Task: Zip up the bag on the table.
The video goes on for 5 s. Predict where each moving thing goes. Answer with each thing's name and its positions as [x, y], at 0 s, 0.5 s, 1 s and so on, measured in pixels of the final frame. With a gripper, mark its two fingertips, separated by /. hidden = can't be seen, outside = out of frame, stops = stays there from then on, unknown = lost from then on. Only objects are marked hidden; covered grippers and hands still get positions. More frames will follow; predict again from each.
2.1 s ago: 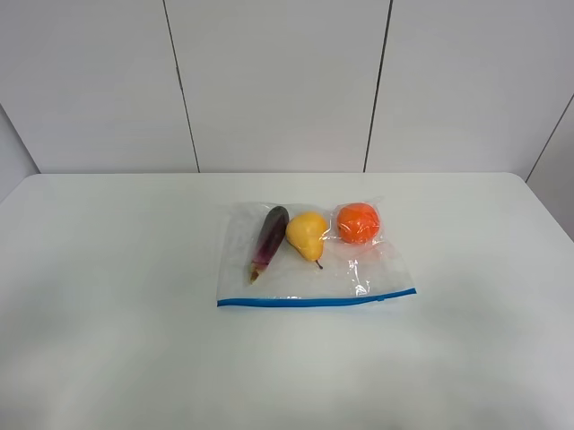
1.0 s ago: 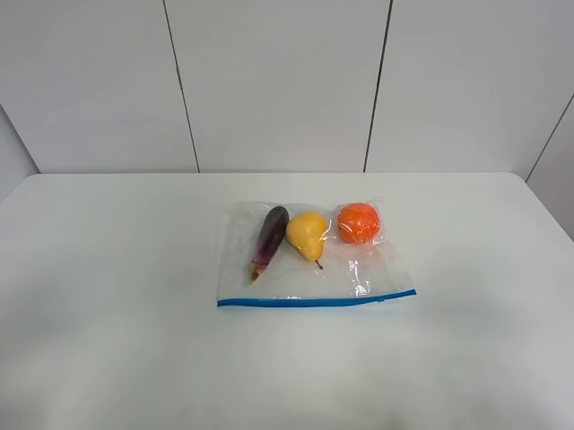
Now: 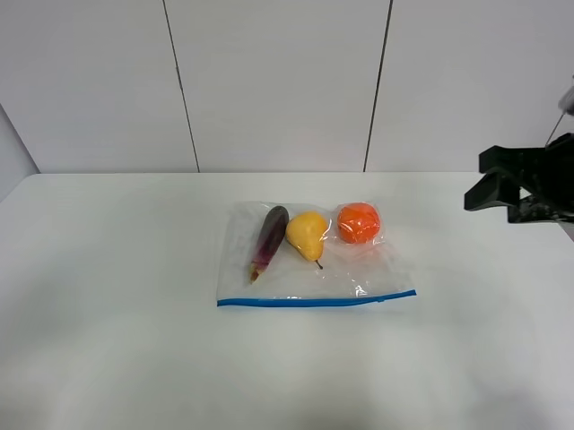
clear zip bag with blue zipper: [312, 255] [312, 255] [312, 255] [312, 255] [312, 255] [312, 255] [311, 255] [310, 255] [309, 252] [307, 243] [306, 227]
purple eggplant: [270, 241] [270, 241] [270, 241] [270, 241] [270, 241] [270, 241] [270, 240] [269, 239] [268, 238] [267, 232] [267, 221]
yellow pear: [307, 236] [307, 236] [307, 236] [307, 236] [307, 236] [307, 235] [307, 235] [307, 235] [306, 234] [305, 230] [307, 223]
right gripper: [465, 203]/[508, 216] [450, 239]/[482, 253] [421, 249]/[448, 271] [403, 267]/[426, 289] [396, 277]/[413, 294] [393, 274]/[407, 289] [394, 278]/[403, 288] [395, 282]/[398, 288] [391, 278]/[393, 282] [387, 261]/[389, 265] [388, 232]/[389, 237]

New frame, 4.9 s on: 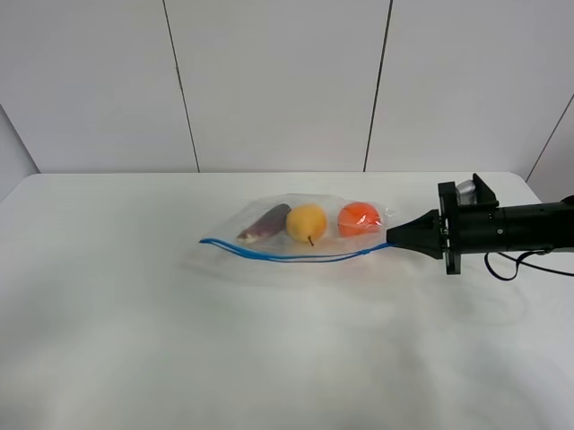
purple eggplant: [266, 224] [272, 210] [272, 213] [271, 215] [271, 216] [272, 217] hidden hidden hidden hidden hidden
orange fruit: [359, 221] [367, 239] [369, 241] [369, 243] [370, 244] [370, 245] [370, 245] [370, 245] [370, 245] [374, 248] [375, 248]
left gripper: outside outside outside outside outside [156, 194]/[138, 177] [237, 207]/[221, 192] [322, 220]/[307, 207] [395, 237]/[377, 223] [391, 262]/[380, 239] [396, 259]/[387, 236]
right gripper: [387, 236]/[387, 241] [393, 217]/[394, 222] [394, 225]/[396, 230] [395, 229]/[397, 234] [396, 231]/[397, 236] [396, 233]/[398, 238] stops

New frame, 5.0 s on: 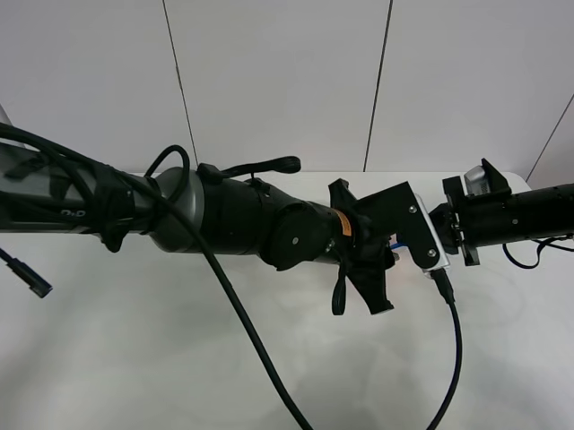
left gripper: [396, 259]/[387, 236] [393, 255]/[387, 232] [384, 251]/[380, 230] [375, 246]/[373, 230] [377, 243]/[374, 232] [377, 236]/[376, 233] [376, 240]/[376, 237] [346, 230]/[346, 227] [314, 219]/[314, 217] [280, 209]/[280, 206] [252, 203]/[252, 200]
right gripper: [398, 236]/[400, 241] [396, 230]/[398, 236] [395, 226]/[396, 231] [395, 225]/[396, 230] [395, 226]/[396, 231] [395, 226]/[396, 231] [395, 229]/[396, 234] stops

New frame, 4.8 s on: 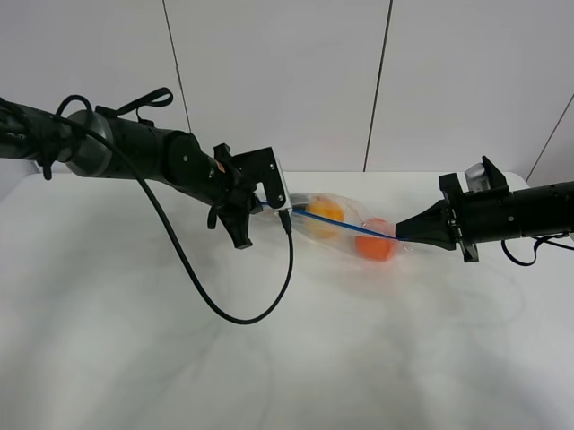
purple eggplant: [284, 207] [284, 207] [284, 207] [283, 210] [281, 213] [280, 215] stops
left gripper: [261, 205]/[261, 202] [238, 200]/[238, 197] [235, 199]/[234, 196] [226, 206]/[222, 197] [211, 213]/[203, 198] [175, 213]/[161, 215] [126, 231]/[104, 232] [96, 240]/[70, 242] [63, 184]/[32, 185] outside outside
right gripper: [396, 231]/[397, 236] [396, 232]/[397, 237] [396, 233]/[398, 238] [399, 238]/[400, 243] [401, 243]/[403, 248] [402, 246]/[404, 251] stops

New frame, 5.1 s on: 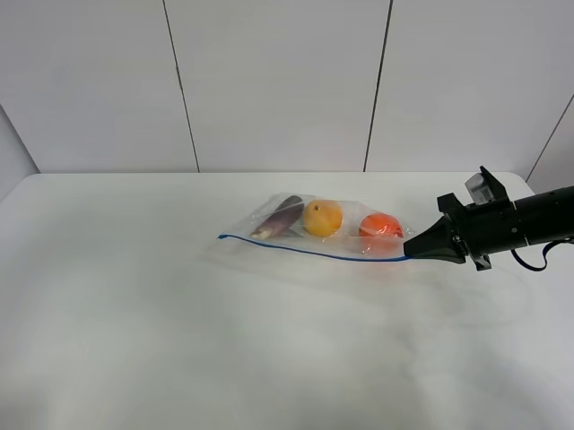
clear zip bag with blue zipper: [319, 228] [319, 228] [319, 229] [319, 229] [319, 230] [320, 230] [322, 236] [321, 259] stops
purple eggplant: [279, 218] [279, 218] [279, 218] [279, 219] [279, 219] [280, 219] [278, 222] [276, 229] stops
yellow pear: [322, 219] [322, 219] [322, 219] [322, 219] [322, 219] [322, 219] [321, 219] [317, 237] stops
right gripper: [404, 249]/[405, 254] [404, 249]/[405, 254] [404, 249]/[405, 254] [404, 249]/[405, 254] [404, 250]/[406, 255] [405, 249]/[407, 255] [399, 235]/[422, 255] [406, 235]/[438, 253] [437, 250]/[462, 254] [465, 257]/[479, 255] [482, 231]/[509, 234]

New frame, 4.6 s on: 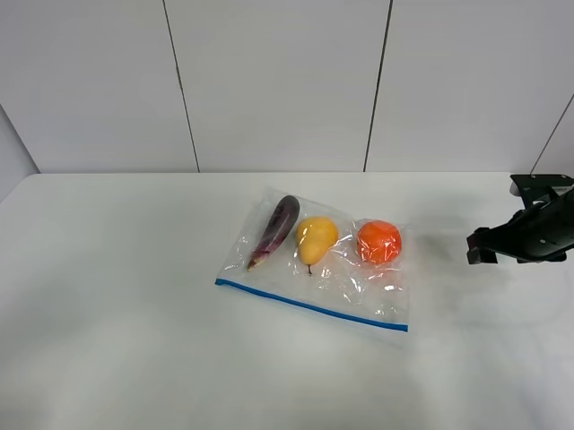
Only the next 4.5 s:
right gripper: [468, 257]/[481, 255] [484, 227]/[513, 232] [499, 198]/[545, 208] [511, 174]/[570, 189] outside outside outside outside outside outside

